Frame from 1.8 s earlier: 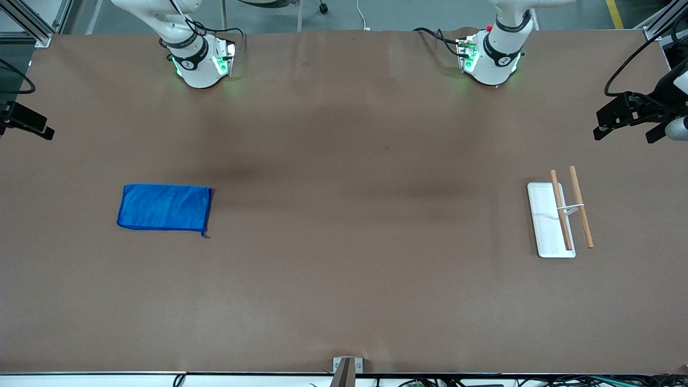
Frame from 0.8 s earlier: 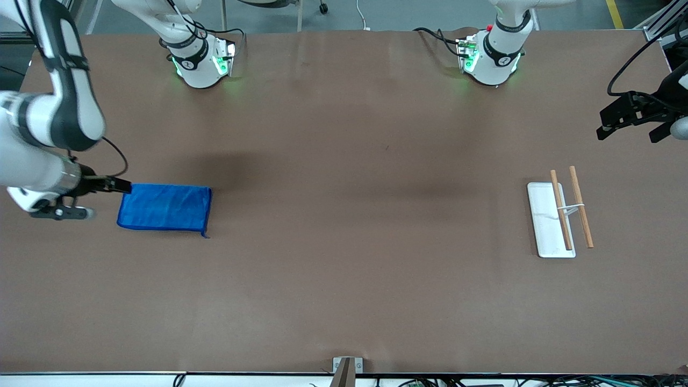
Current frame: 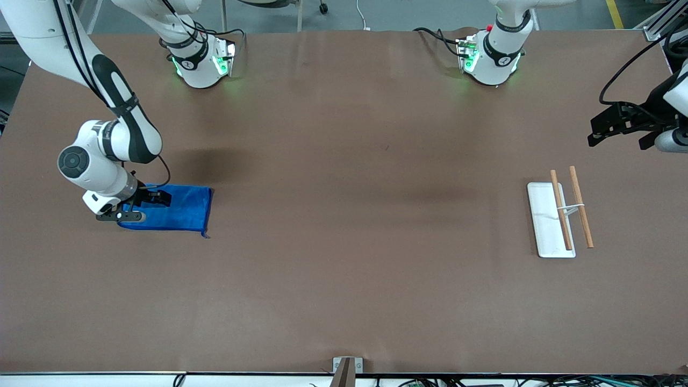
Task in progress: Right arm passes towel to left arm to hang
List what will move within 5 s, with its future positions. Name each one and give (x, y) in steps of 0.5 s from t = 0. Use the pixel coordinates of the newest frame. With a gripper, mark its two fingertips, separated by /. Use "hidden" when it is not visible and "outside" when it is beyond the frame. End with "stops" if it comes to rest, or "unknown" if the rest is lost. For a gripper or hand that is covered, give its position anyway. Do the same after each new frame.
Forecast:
blue towel: (165, 207) (165, 208) (160, 207) (155, 204) (176, 200) (254, 189) (331, 167) (367, 144) (376, 140) (383, 135) (385, 135)
robot's left gripper: (591, 143)/(638, 146) (584, 147)/(631, 151) (584, 147)/(631, 151) (584, 147)/(631, 151) (584, 147)/(631, 151) (577, 148)/(623, 153) (527, 137)/(570, 148) (491, 122)/(518, 136) (453, 141)/(462, 156) (421, 157)/(415, 169) (417, 147)/(404, 156)
robot's right gripper: (138, 203)/(166, 203) (147, 206)/(165, 205) (154, 206)/(156, 206) (133, 203)/(135, 203) (158, 194)/(161, 194) (244, 182)/(245, 181) (331, 159)/(333, 158) (364, 136)/(365, 135) (371, 131)/(372, 130) (377, 128)/(378, 127) (379, 129)/(379, 128)

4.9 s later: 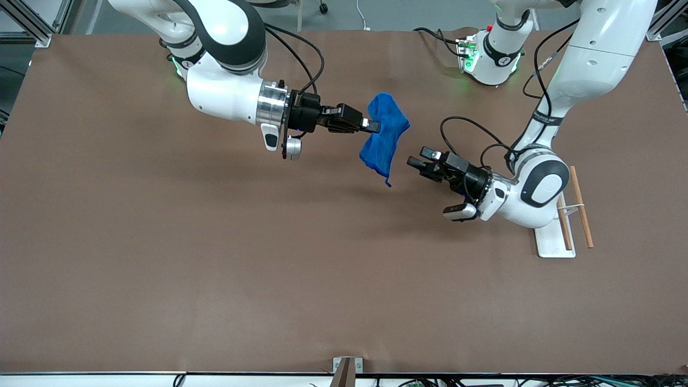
blue towel: (385, 135) (386, 135) (387, 136) (389, 143) (396, 172) (462, 194) (514, 189) (558, 185) (576, 193) (596, 203) (593, 205)
robot's left gripper: (420, 150)/(407, 159) (404, 140)/(390, 148) (396, 139)/(389, 144) (395, 145)/(394, 145) (410, 156)/(410, 157) (464, 177)/(465, 178) (536, 172)/(537, 173) (570, 165)/(571, 166) (616, 176)/(617, 176) (614, 193)/(615, 193) (605, 194)/(606, 194)
robot's right gripper: (378, 128)/(379, 128) (380, 129)/(381, 128) (381, 128)/(382, 127) (380, 130)/(382, 129) (338, 160)/(352, 150) (245, 201)/(269, 190) (140, 209)/(173, 209) (52, 174)/(90, 178) (0, 127)/(43, 135) (1, 128)/(43, 137) outside/(40, 136)

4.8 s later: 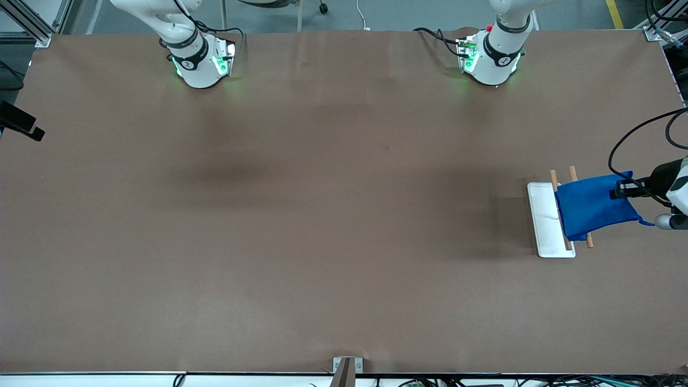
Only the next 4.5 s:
blue towel: (595, 205) (591, 205) (587, 205) (582, 205) (573, 207) stops
robot's left gripper: (612, 195)/(613, 195) (601, 194)/(601, 194) (620, 187)/(621, 187) (607, 189)/(612, 188) (609, 195)/(636, 190) (619, 207)/(657, 207) (628, 200)/(674, 199) (631, 155)/(682, 153) (612, 147)/(660, 147) (608, 151)/(656, 151)

